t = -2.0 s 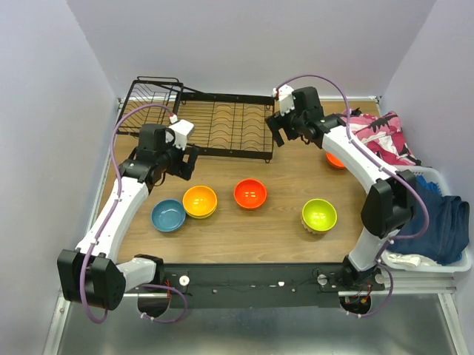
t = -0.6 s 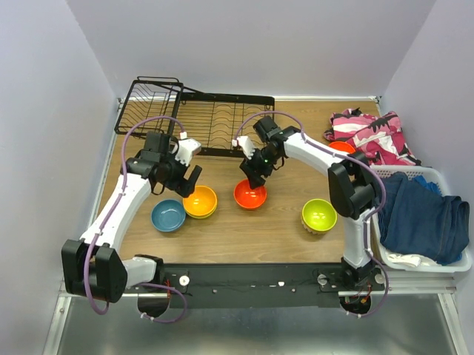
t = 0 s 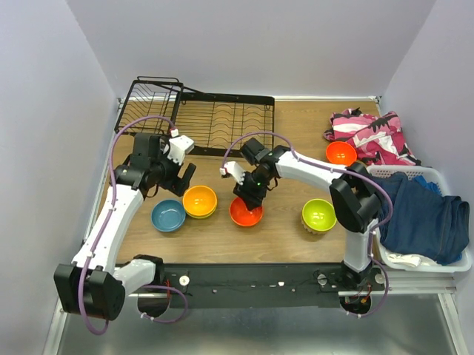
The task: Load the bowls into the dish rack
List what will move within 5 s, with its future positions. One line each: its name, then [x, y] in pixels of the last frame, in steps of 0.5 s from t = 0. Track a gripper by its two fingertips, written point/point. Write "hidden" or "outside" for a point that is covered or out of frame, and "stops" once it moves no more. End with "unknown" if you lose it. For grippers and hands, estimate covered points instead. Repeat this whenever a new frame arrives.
black wire dish rack: [197, 121] [197, 121] [197, 121] [197, 121] [197, 121] [199, 123] [213, 131] [222, 137] stops
red-orange bowl: [246, 212] [244, 222] stops
robot's left gripper: [168, 172]/[188, 185] [164, 181]/[184, 194] [164, 168]/[185, 181] [160, 185]/[184, 189] [156, 184]/[180, 187] [155, 181]/[179, 184] [150, 178]/[174, 182] [151, 172]/[175, 175] [148, 162]/[172, 160] [143, 174]/[162, 163] [144, 172]/[163, 163]
robot's right gripper: [248, 210]/[250, 201] [246, 223]/[247, 212] [247, 204]/[247, 187] [250, 160]/[253, 145] [254, 157]/[256, 149] [262, 165]/[262, 165] [271, 180]/[271, 180] [279, 190]/[282, 181] [283, 124]/[289, 117] [281, 130]/[288, 123] [281, 121]/[290, 113]

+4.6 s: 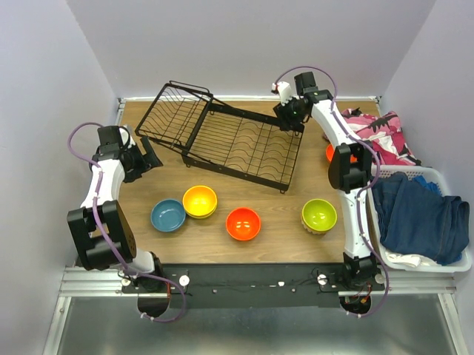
black wire dish rack: [222, 137] [222, 137] [222, 137] [224, 139] [233, 143] [245, 145] [255, 146] [261, 146] stops
robot's left gripper: [143, 174]/[161, 163] [144, 172]/[163, 163] [143, 166]/[161, 157] [136, 152]/[155, 144] [144, 140]/[164, 134] [168, 135]/[188, 133] [183, 130]/[202, 130] [187, 130]/[207, 131] [181, 136]/[202, 136] [193, 148]/[213, 146] [213, 158]/[233, 156]
robot's right gripper: [280, 129]/[288, 122] [282, 120]/[290, 112] [284, 124]/[288, 119] [288, 133]/[288, 133] [296, 150]/[296, 150] [307, 156]/[307, 156] [316, 165]/[316, 165] [311, 155]/[316, 152] [303, 146]/[309, 143] [293, 142]/[298, 139] [295, 144]/[295, 144]

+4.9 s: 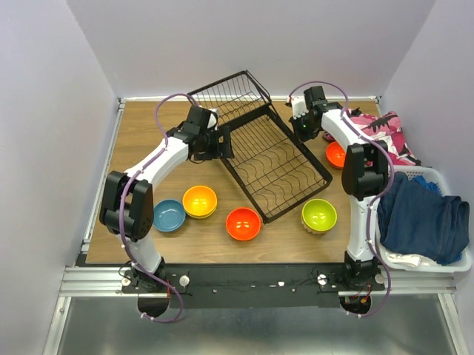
red-orange bowl: [243, 224] [239, 226] [235, 227] [231, 228] [228, 229] stops
robot's left gripper: [212, 158]/[232, 156] [220, 158]/[238, 158] [221, 160]/[229, 161] [224, 159]/[228, 160] [225, 154]/[229, 155] [226, 149]/[229, 150] [223, 148]/[227, 149] [203, 136]/[224, 143] [206, 177]/[216, 194] [168, 219]/[176, 235] [165, 229]/[169, 237]
robot's right gripper: [295, 144]/[295, 144] [294, 146]/[294, 146] [294, 148]/[294, 148] [298, 151]/[298, 151] [302, 155]/[302, 155] [301, 157]/[301, 157] [299, 159]/[299, 159] [301, 151]/[312, 149] [310, 159]/[326, 156] [305, 155]/[323, 150] [301, 147]/[319, 142]

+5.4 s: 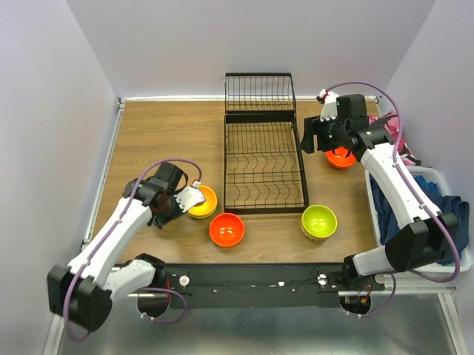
blue bowl: hidden hidden [256, 146] [286, 138] [294, 146] [295, 151] [293, 157] [289, 155] stops
robot's left gripper: [162, 222]/[162, 222] [199, 163]/[199, 163] [262, 152]/[262, 152] [287, 142]/[287, 142] [297, 148]/[297, 148] [296, 151]/[296, 151] [292, 155]/[292, 155] [290, 156]/[291, 155] [287, 151]/[293, 153] [236, 159]/[251, 168] [201, 197]/[203, 207]
robot's right gripper: [301, 146]/[319, 142] [300, 137]/[320, 135] [324, 128]/[349, 128] [328, 135]/[352, 135] [329, 138]/[353, 137] [328, 139]/[352, 138] [326, 138]/[349, 137] [324, 137]/[347, 136] [325, 138]/[348, 138] [324, 139]/[347, 138] [320, 139]/[343, 138]

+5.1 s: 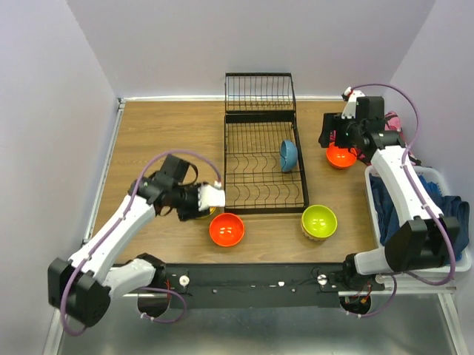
red-orange bowl: [227, 230] [227, 230] [226, 225] [232, 205] [250, 162] [264, 149] [270, 152] [274, 155] [274, 156] stops
robot's left gripper: [202, 204]/[202, 217] [221, 234]/[217, 242] [220, 246]/[219, 247] [222, 231]/[222, 231] [256, 155]/[256, 155] [269, 145]/[269, 145] [271, 145]/[271, 145] [273, 146]/[273, 146] [275, 147]/[275, 147] [271, 151]/[273, 146] [244, 159]/[254, 157]
robot's right gripper: [321, 140]/[344, 139] [323, 148]/[346, 147] [325, 153]/[348, 152] [323, 155]/[346, 154] [324, 150]/[347, 149] [327, 152]/[350, 151] [329, 151]/[353, 148] [329, 152]/[352, 149] [329, 152]/[352, 149] [328, 152]/[351, 149] [324, 149]/[346, 147]

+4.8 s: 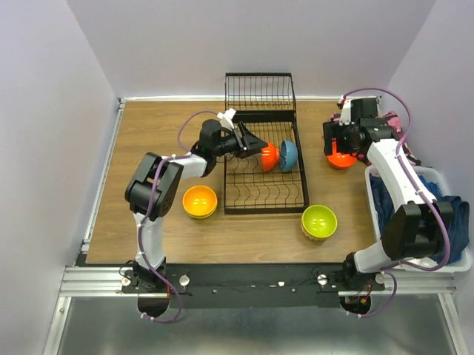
yellow-orange bowl: [200, 200] [200, 200] [200, 200] [200, 200] [200, 200] [200, 200] [205, 188] [222, 168] [241, 154] [252, 148] [255, 149]
robot's left gripper: [261, 149]/[267, 144] [217, 163]/[230, 166] [199, 197]/[203, 212] [199, 200]/[202, 215] [202, 202]/[204, 215] [204, 210]/[205, 213] [204, 207]/[204, 207] [223, 177]/[223, 177] [243, 147]/[243, 147] [246, 137]/[246, 137] [248, 141]/[248, 141]

